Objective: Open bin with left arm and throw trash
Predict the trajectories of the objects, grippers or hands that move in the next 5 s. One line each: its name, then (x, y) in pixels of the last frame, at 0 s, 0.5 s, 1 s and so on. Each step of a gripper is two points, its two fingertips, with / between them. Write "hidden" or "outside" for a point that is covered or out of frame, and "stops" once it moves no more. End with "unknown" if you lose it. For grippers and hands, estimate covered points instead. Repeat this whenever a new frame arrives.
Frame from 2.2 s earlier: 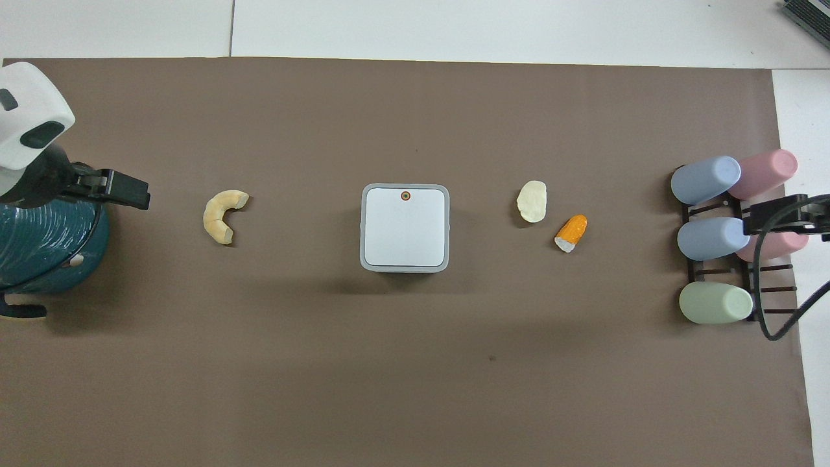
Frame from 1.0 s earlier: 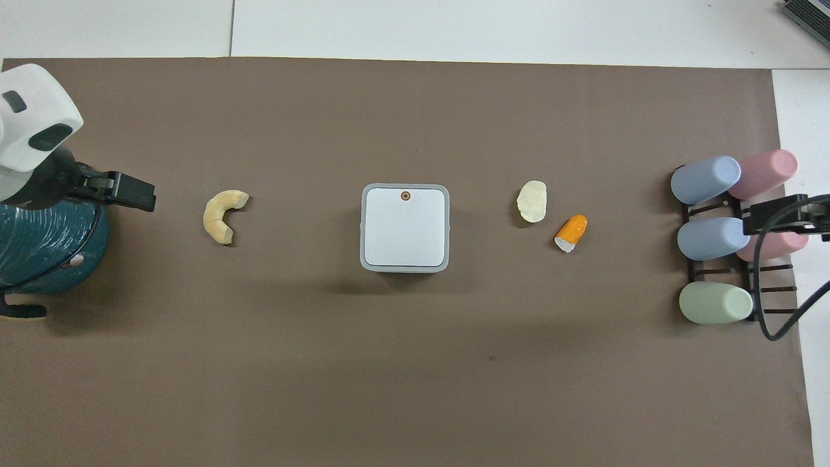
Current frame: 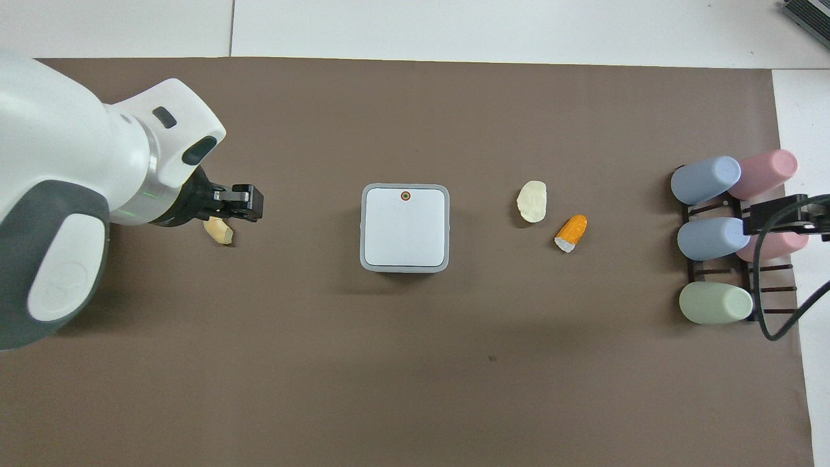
white bin lid: (405, 227) (405, 227) (405, 227) (405, 227) (405, 227) (405, 227) (405, 227) (405, 233) (405, 256) stops
robot's left gripper: (252, 211)/(206, 210) (313, 203)/(312, 203) (368, 189)/(367, 190) (388, 194)/(387, 194) (405, 201)/(405, 201) (409, 201)/(408, 201) (407, 201)/(407, 201) (379, 197)/(378, 197) (318, 200)/(318, 200) (193, 175)/(193, 175) (169, 170)/(138, 168)
robot's right gripper: (825, 231)/(751, 226) (825, 231)/(751, 226) (825, 231)/(751, 226) (825, 231)/(751, 226) (825, 231)/(751, 226) (825, 231)/(751, 226) (825, 231)/(751, 226) (825, 231)/(751, 226) (825, 231)/(751, 226) (761, 205)/(692, 205) (668, 197)/(613, 190)

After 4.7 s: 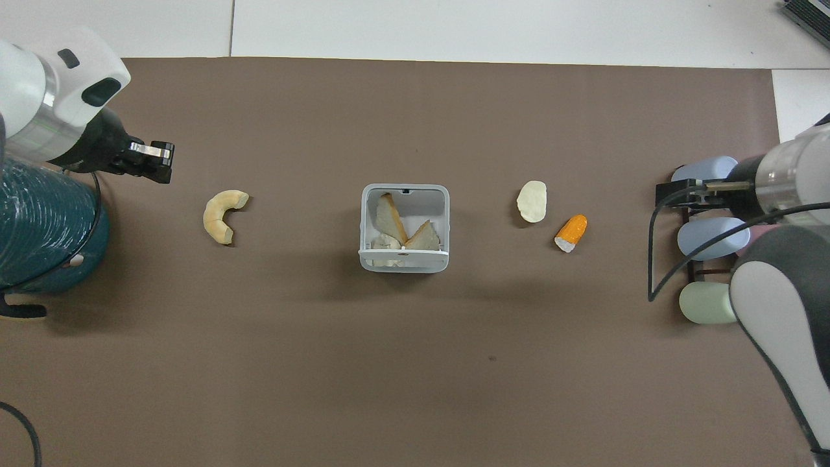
curved yellowish bread piece: (223, 215) (223, 215) (223, 215) (223, 215) (223, 215) (223, 215) (217, 204) (209, 181) (239, 177) (308, 190) (378, 217)
orange and white food scrap: (571, 232) (571, 232) (571, 232) (572, 234) (569, 224) (531, 197) (431, 198) (405, 217) (410, 222) stops
robot's left gripper: (165, 174)/(165, 174) (188, 173)/(140, 168) (202, 186)/(151, 172) (211, 198)/(168, 183) (228, 202)/(196, 191) (225, 201)/(212, 197) (215, 189)/(210, 187) (204, 165)/(201, 164) (222, 156)/(218, 156) (294, 167)/(291, 167) (373, 194)/(369, 195)
robot's right gripper: (725, 200)/(662, 199) (632, 200)/(583, 190) (607, 230)/(563, 218) (593, 231)/(569, 224) (583, 222)/(567, 217) (542, 184)/(525, 177) (445, 192)/(431, 181) (422, 211)/(407, 200) (437, 219)/(399, 190) (527, 160)/(482, 140) (587, 165)/(539, 161)

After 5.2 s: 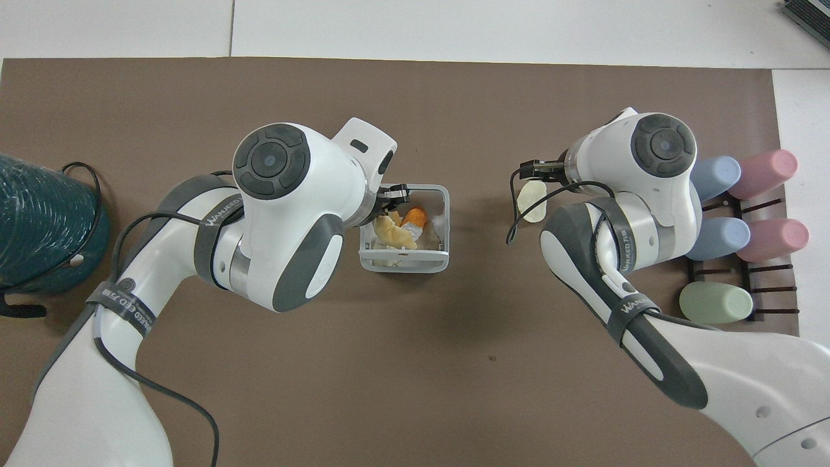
pale oval food scrap: (532, 201) (532, 201) (532, 201) (530, 197) (505, 180) (417, 199) (410, 217) (418, 220) (432, 227) stops
robot's left gripper: (382, 206)/(378, 207) (395, 215)/(370, 221) (365, 177)/(323, 191) (221, 162)/(172, 172) (126, 187)/(68, 183) (80, 196)/(17, 182) (112, 186)/(53, 179) (116, 185)/(42, 178) stops
robot's right gripper: (577, 176)/(531, 174) (566, 198)/(522, 199) (550, 200)/(517, 201) (534, 198)/(524, 198) (507, 174)/(503, 173) (416, 197)/(412, 193) (413, 215)/(406, 210) (428, 215)/(395, 192) (443, 207)/(401, 185) (545, 153)/(493, 145) (679, 153)/(617, 146)

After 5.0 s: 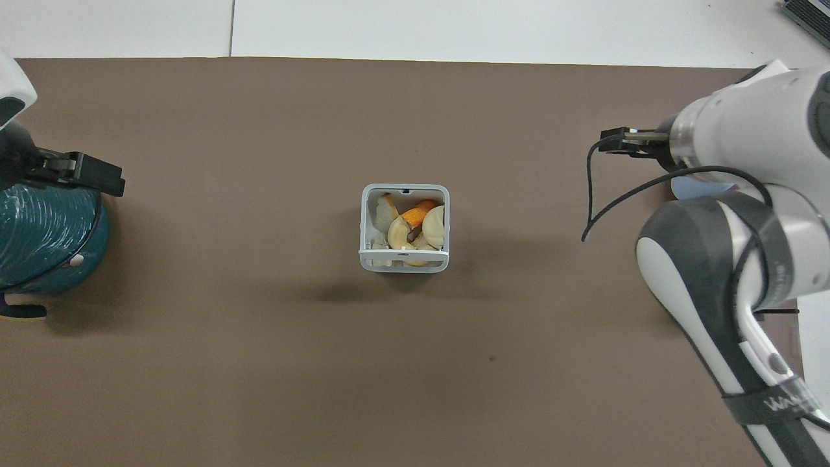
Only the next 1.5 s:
robot's right gripper: (675, 152)/(613, 146) (780, 198)/(710, 189) (816, 215)/(744, 207) (802, 216)/(730, 211)

